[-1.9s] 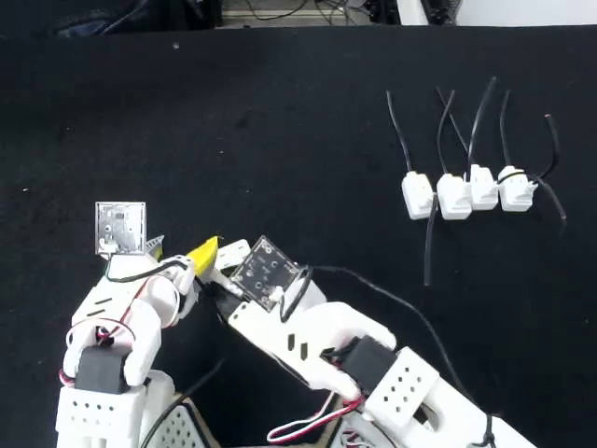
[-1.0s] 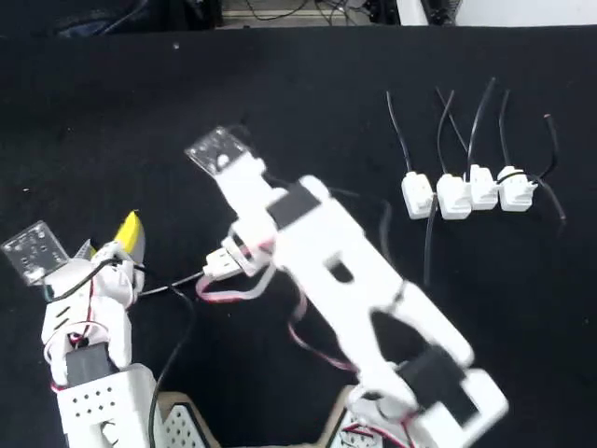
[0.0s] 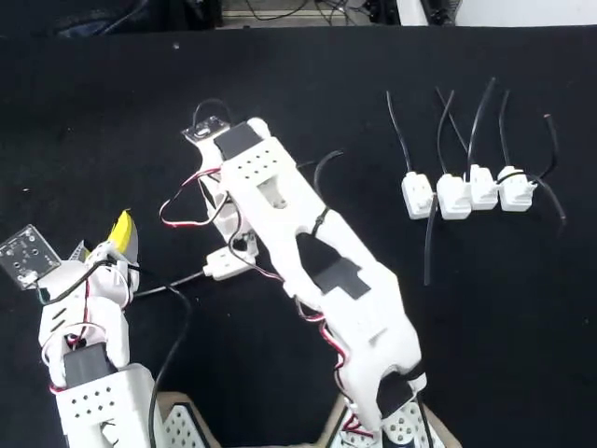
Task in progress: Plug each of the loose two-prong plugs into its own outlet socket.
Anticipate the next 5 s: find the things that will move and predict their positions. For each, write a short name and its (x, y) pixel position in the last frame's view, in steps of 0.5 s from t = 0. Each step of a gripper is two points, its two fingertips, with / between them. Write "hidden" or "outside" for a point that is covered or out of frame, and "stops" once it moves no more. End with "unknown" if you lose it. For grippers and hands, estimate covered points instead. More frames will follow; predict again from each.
white two-prong plug with black cord: (248, 244) (244, 239) (249, 245) (247, 244) (241, 251) (240, 253) (240, 255) (235, 257) (229, 266) (229, 282) hidden
left gripper: (126, 210)/(83, 241) (126, 210)/(83, 241) (126, 210)/(83, 241) (126, 210)/(83, 241) (126, 210)/(83, 241) (126, 210)/(83, 241) (124, 210)/(82, 241) (108, 212)/(68, 247) (68, 217)/(39, 262) stops
right gripper: (254, 244)/(239, 252) (250, 240)/(235, 248) (255, 245)/(240, 253) (253, 245)/(238, 253) (247, 250)/(233, 259) (246, 251)/(232, 261) (247, 253)/(233, 262) (243, 253)/(230, 263) (237, 259)/(229, 271) (246, 264)/(241, 277) (298, 229)/(288, 240)

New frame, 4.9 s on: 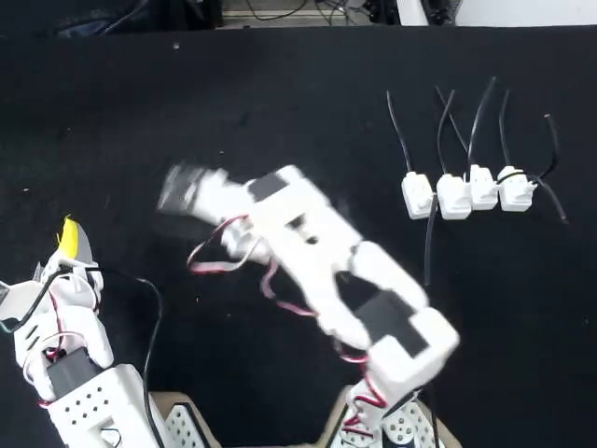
white outlet socket with black cord: hidden (359, 166) (371, 189) (380, 195) (369, 197) stops
white two-prong plug with black cord: hidden (364, 189) (372, 198) (377, 201) (357, 203) (351, 207) stops
left gripper: (67, 217)/(39, 262) (72, 216)/(43, 260) (75, 216)/(45, 259) (75, 216)/(45, 259) (75, 216)/(45, 259) (65, 230)/(48, 252) (92, 228)/(82, 233) (109, 264)/(101, 268) (120, 286)/(113, 289) (124, 285)/(116, 287) (129, 280)/(122, 283)
right gripper: (285, 237)/(276, 249) (350, 198)/(336, 204) (383, 195)/(367, 197) (392, 199)/(370, 200) (394, 182)/(359, 183) (395, 181)/(375, 181) (394, 199)/(382, 200) (383, 249)/(370, 250) (376, 287)/(364, 287) (379, 298)/(367, 298) (388, 297)/(376, 297)

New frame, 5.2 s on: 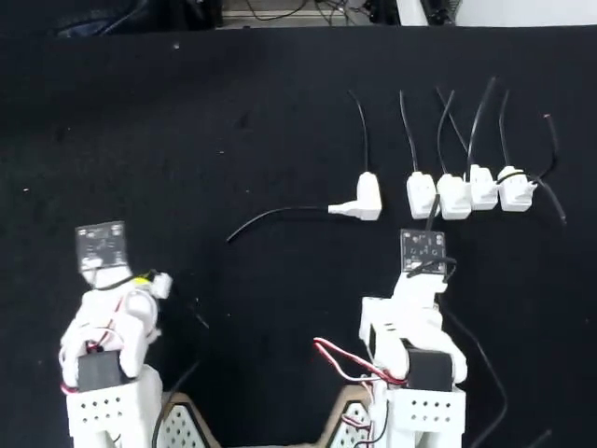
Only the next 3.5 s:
left gripper: (132, 278)/(124, 281) (155, 279)/(146, 281) stops

